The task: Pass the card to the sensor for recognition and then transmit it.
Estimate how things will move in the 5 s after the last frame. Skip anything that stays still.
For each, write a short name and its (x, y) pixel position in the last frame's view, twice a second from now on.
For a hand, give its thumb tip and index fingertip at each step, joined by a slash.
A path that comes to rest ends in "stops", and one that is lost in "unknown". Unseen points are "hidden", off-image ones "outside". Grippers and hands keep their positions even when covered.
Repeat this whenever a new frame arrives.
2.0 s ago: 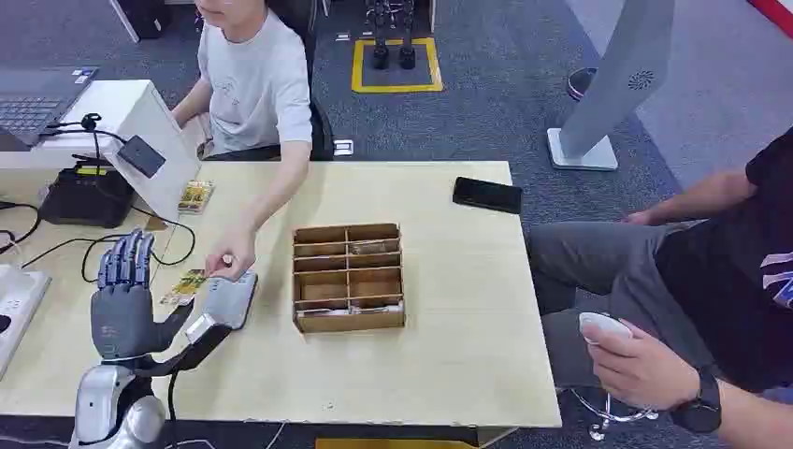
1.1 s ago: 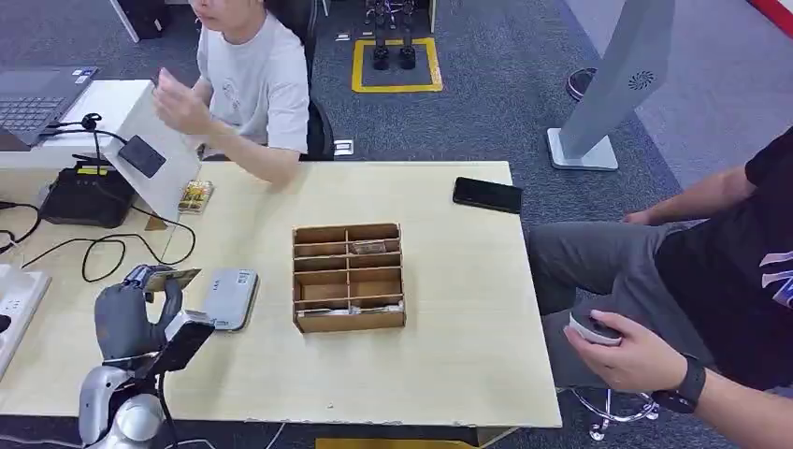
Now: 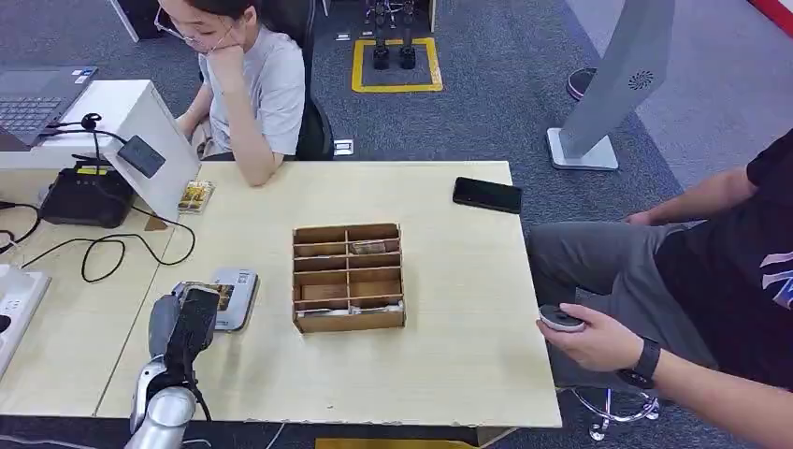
yellow printed card: (208, 295) (222, 296) (221, 290) (219, 293) (218, 295) (205, 281) (187, 258) (163, 232) (173, 198) (172, 165) (170, 132)
grey card reader: (229, 299) (229, 299) (230, 299) (230, 298) (232, 298) (243, 292) (250, 288) stops
round white and black device: (561, 319) (543, 314) (539, 329) (537, 335) (547, 323) (563, 305) (564, 281) (557, 264) (580, 257) (634, 255) (688, 253)
dark cabled hub: (141, 156) (141, 156) (143, 156) (147, 144) (148, 136) (149, 142) (148, 149) stops
five-fingered robot hand: (193, 299)/(185, 287) (208, 300)/(202, 288) (208, 294)/(200, 284) (208, 296)/(200, 285) (207, 298)/(199, 287) (199, 283)/(186, 280) (187, 260)/(170, 260) (163, 235)/(147, 228) (186, 235)/(177, 214) (228, 271)/(218, 226) (270, 307)/(259, 239)
white-shirted person's right hand (as seen): (216, 52)/(233, 47) (221, 52)/(240, 46) (229, 55)/(253, 48) (226, 55)/(249, 48) (225, 55)/(248, 48) (219, 53)/(241, 48) (204, 82)/(226, 81) (183, 157)/(202, 164) (173, 187)/(191, 194) (173, 159)/(181, 164) (174, 130)/(171, 134)
white-shirted person's left hand (as seen): outside (144, 46)/(134, 50) (156, 139)/(129, 162) (149, 133)/(135, 141) (150, 127)/(136, 135) (153, 130)/(139, 145) (156, 123)/(142, 141) (162, 101)/(145, 113) (162, 96)/(145, 104) outside outside
black-shirted person's watch-wearing hand: (561, 305)/(538, 322) (543, 301)/(520, 319) (538, 318)/(517, 335) (534, 322)/(514, 341) (546, 314)/(521, 325) (564, 291)/(535, 302) (568, 266)/(535, 277) (571, 257)/(529, 259) (597, 254)/(553, 251) (648, 252)/(607, 248) (699, 250)/(661, 245)

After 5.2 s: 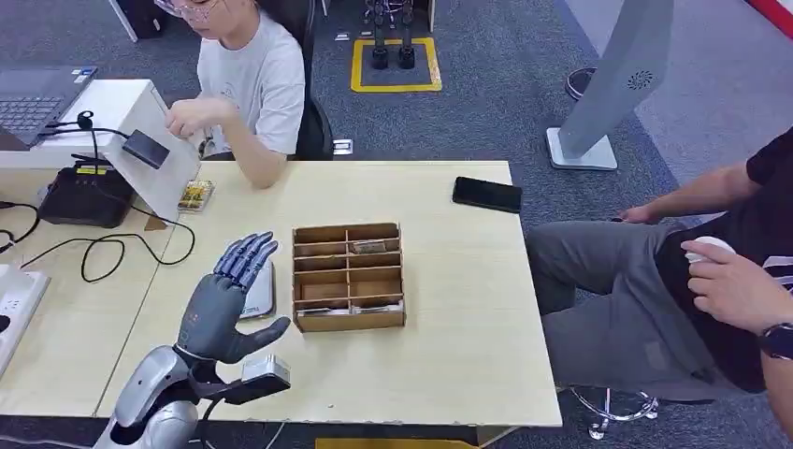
yellow printed card: (170, 119) (154, 100) (114, 96) stops
yellow printed card: (322, 304) (322, 304) (322, 304) (322, 304) (322, 304) (322, 304) (322, 304) (321, 306) (312, 299) (292, 275) (198, 211)
round white and black device: (710, 252) (644, 264) (626, 269) (617, 268) (620, 263) (620, 260) (615, 261) (615, 263) (647, 247) (728, 208) (695, 208)
five-fingered robot hand: (287, 321)/(275, 244) (302, 339)/(313, 273) (323, 352)/(338, 285) (326, 355)/(332, 287) (318, 341)/(315, 273) (323, 341)/(320, 271) (327, 343)/(324, 272) (325, 333)/(324, 286) (314, 306)/(314, 294) (296, 278)/(291, 264) (202, 207)/(191, 191)
white-shirted person's right hand (as seen): (175, 119)/(167, 122) (161, 98)/(152, 86) (134, 92)/(126, 83) (197, 53)/(195, 45) (201, 46)/(209, 34) (206, 45)/(229, 28) (209, 48)/(234, 31) (210, 49)/(235, 31) (212, 50)/(235, 31) (211, 51)/(234, 36) (207, 74)/(217, 59)
black-shirted person's watch-wearing hand: (720, 249)/(683, 244) (655, 259)/(621, 260) (636, 265)/(602, 267) (634, 263)/(592, 264) (637, 259)/(596, 259) (637, 256)/(596, 256) (632, 257)/(594, 257) (631, 259)/(596, 262) (663, 242)/(629, 246) (744, 198)/(707, 207) (714, 201)/(669, 209)

